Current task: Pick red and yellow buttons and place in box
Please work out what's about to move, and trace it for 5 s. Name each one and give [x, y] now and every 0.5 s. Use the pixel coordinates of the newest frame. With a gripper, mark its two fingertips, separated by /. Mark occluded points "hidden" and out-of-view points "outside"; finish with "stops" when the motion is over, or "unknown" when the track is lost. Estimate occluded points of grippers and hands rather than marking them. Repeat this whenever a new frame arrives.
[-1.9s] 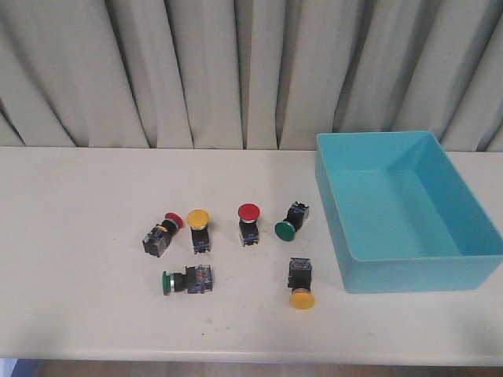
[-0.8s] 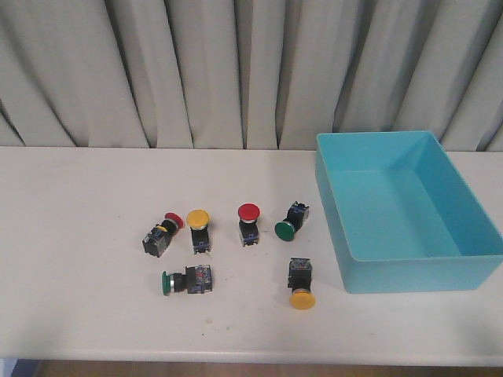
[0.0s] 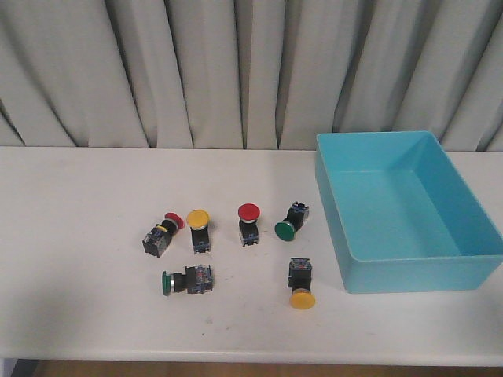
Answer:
red push button: [248, 225] [248, 225] [248, 225] [248, 225] [248, 225] [248, 225] [248, 225] [248, 224] [238, 187] hidden [166, 225]
robot's left gripper: outside outside outside [101, 208]/[129, 238] [217, 190]/[235, 220] [249, 194]/[262, 221] [254, 209]/[265, 235] [255, 216]/[261, 232] [247, 180]/[255, 195] [196, 133]/[212, 148] [154, 201]/[172, 218]
robot's right gripper: outside outside [494, 276]/outside stops

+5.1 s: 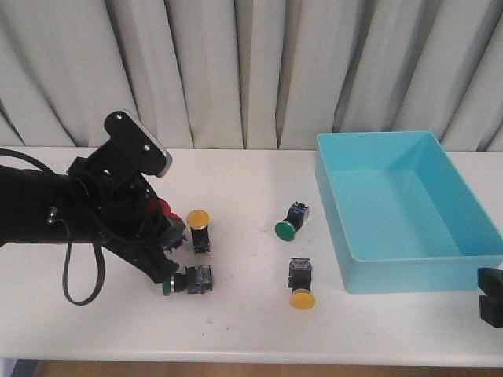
red push button: [166, 225] [220, 248] [263, 266] [264, 267] [269, 262] [337, 214] [423, 187] [412, 213] [404, 230] [402, 235] [402, 235]
robot's left gripper: [162, 209]/[178, 227] [251, 252]/[254, 286] [275, 250]/[275, 286] [277, 255]/[277, 292] [278, 250]/[277, 301] [249, 209]/[255, 266] [237, 197]/[246, 252] stops
robot's right gripper: [495, 280]/outside [398, 307]/[424, 276] [289, 315]/[297, 262] [268, 297]/[276, 257] [268, 295]/[274, 262] [308, 261]/[319, 232] [411, 211]/[431, 206] [402, 236]/[421, 235] [396, 238]/[424, 236] [407, 204]/[436, 203] [418, 260]/[453, 251]

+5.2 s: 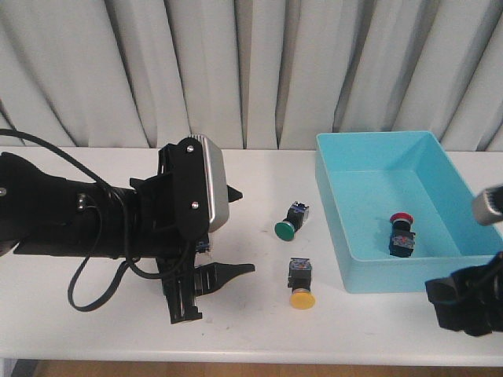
yellow push button: [200, 231] [200, 231] [200, 231] [200, 231] [200, 231] [200, 231] [200, 231] [199, 224] [186, 191] [140, 187] [110, 229]
robot's left gripper: [239, 204]/[247, 259] [152, 221]/[182, 252] [137, 226]/[169, 252] [172, 209]/[192, 239] [199, 200]/[208, 230] [197, 219]/[203, 248] [202, 220]/[206, 242] [201, 223]/[205, 239] [185, 177]/[198, 189] [129, 168]/[147, 181] [85, 224]/[105, 240]

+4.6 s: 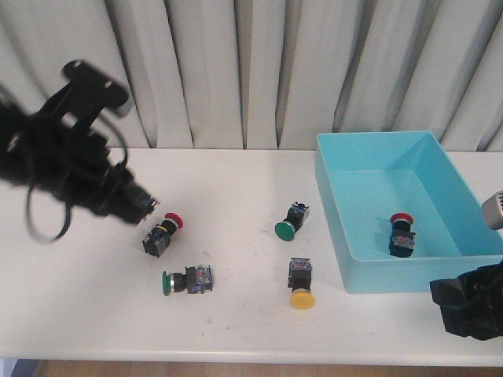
yellow push button: [128, 198] [106, 236] [212, 230] [220, 231] [228, 233] [233, 233] [233, 233] [233, 233] [258, 229] [302, 220] [408, 171]
robot's left gripper: [116, 179]/[135, 193] [90, 225]/[110, 241] [201, 216]/[214, 239] [229, 217]/[237, 245] [229, 217]/[237, 245] [229, 217]/[237, 245] [229, 217]/[237, 245] [229, 217]/[237, 245] [228, 212]/[239, 251] [224, 203]/[239, 254] [220, 199]/[236, 248]
robot's right gripper: [446, 292]/[482, 281] [446, 292]/[482, 281] [446, 292]/[482, 281] [424, 297]/[455, 266] [330, 251]/[335, 206] [253, 270]/[248, 222] [247, 262]/[244, 221] [245, 255]/[243, 225] [245, 255]/[243, 225] [306, 239]/[308, 213] [405, 193]/[426, 188]

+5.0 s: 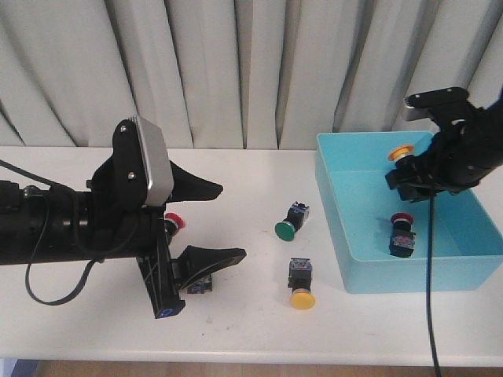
yellow push button: [409, 170] [378, 201] [371, 212] stops
robot's left gripper: [220, 199]/[236, 248] [220, 199]/[237, 248] [220, 199]/[237, 248] [220, 199]/[237, 248] [220, 199]/[237, 248] [221, 200]/[237, 249] [222, 205]/[235, 242] [228, 223]/[228, 223] [228, 223]/[228, 223] [158, 209]/[158, 209] outside
robot's right gripper: [406, 193]/[427, 187] [369, 210]/[387, 209] [365, 222]/[383, 221] [370, 197]/[393, 196] [438, 188]/[470, 185] outside outside outside outside stops

